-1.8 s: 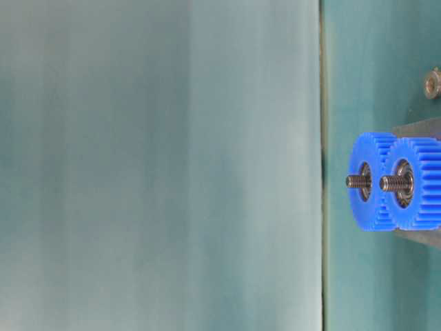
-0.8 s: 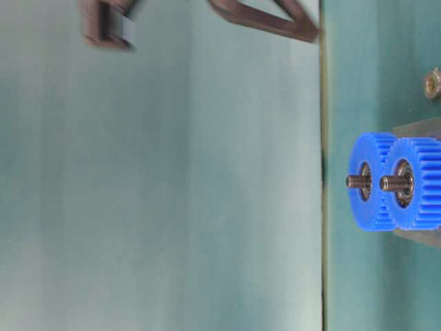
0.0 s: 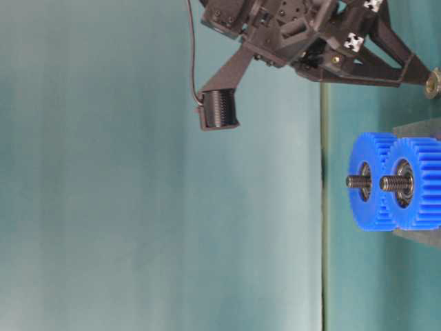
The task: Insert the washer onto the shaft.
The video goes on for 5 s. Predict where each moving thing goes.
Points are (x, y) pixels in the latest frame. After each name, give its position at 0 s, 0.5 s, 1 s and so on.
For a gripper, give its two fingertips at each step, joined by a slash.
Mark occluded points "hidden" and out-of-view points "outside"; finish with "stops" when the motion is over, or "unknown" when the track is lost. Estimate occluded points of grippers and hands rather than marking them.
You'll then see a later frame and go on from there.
metal washer: (433, 84) (432, 84) (393, 107) (354, 129) (332, 148) (338, 163) (343, 177) (347, 185) (348, 184) (359, 182) (364, 181)
black robot gripper: (430, 79)/(425, 79) (440, 84)/(435, 84) (401, 105)/(396, 105) (361, 127)/(357, 127) (340, 145)/(336, 145) (346, 161)/(342, 160) (352, 176)/(347, 175) (356, 184)/(351, 184) (357, 184)/(353, 184) (356, 188)/(350, 186) (357, 136)/(346, 137)

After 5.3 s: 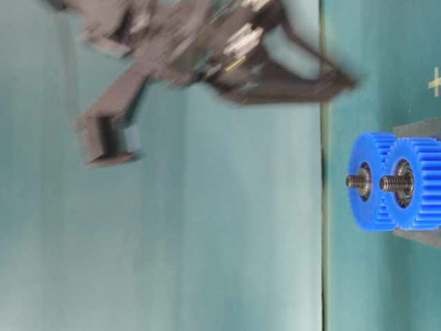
metal washer: hidden hidden hidden hidden (356, 153) (374, 179) (383, 186) (393, 184) (398, 184) (403, 183) (403, 183)
black robot gripper: (358, 83)/(342, 87) outside outside outside (367, 148)/(361, 148) (388, 176)/(380, 176) (396, 182)/(389, 183) (405, 180)/(398, 181) (393, 184)/(384, 184) (325, 164)/(314, 165) (254, 121)/(243, 126)

